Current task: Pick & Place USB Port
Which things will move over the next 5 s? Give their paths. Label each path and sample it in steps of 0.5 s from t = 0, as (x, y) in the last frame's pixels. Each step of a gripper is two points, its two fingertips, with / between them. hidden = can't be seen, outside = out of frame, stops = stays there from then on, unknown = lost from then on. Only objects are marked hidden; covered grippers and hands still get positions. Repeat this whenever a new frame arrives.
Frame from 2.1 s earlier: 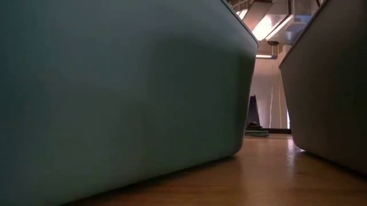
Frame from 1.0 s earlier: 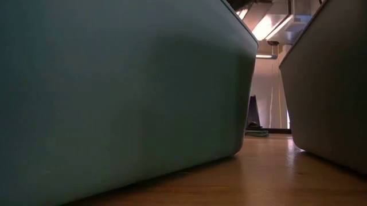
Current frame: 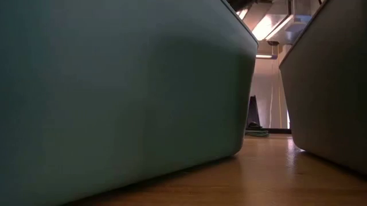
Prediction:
teal plastic bin: (120, 89) (125, 88) (130, 88) stops

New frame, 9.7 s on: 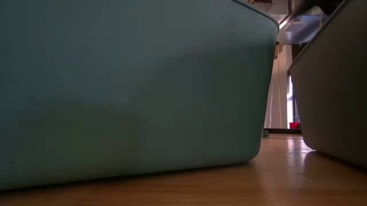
bundled USB cable: (255, 133) (255, 133) (255, 133) (258, 133) (261, 133) (261, 133) (261, 133) (261, 133) (261, 133) (261, 133) (269, 111)
black robot gripper: outside outside (250, 108)/(266, 108) (246, 126)/(262, 126) (242, 129)/(258, 129) (239, 123)/(256, 123) (238, 117)/(256, 117) (240, 116)/(260, 116) (245, 123)/(263, 123) (252, 131)/(262, 131) (262, 111)/(269, 111)

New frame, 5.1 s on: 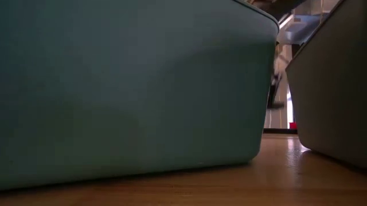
bundled USB cable: (271, 105) (287, 45) hidden hidden hidden hidden hidden hidden hidden hidden hidden
black robot gripper: (264, 105)/(271, 105) (296, 44)/(303, 44) outside outside outside outside outside outside outside outside outside

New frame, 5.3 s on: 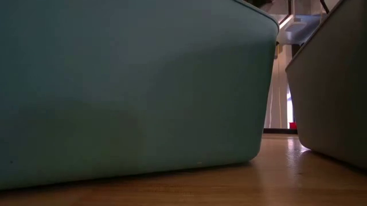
black robot gripper: outside outside outside outside outside (300, 17)/(306, 21) (315, 37)/(322, 38) (330, 55)/(341, 55) (338, 63)/(354, 63) (341, 46)/(358, 46) outside

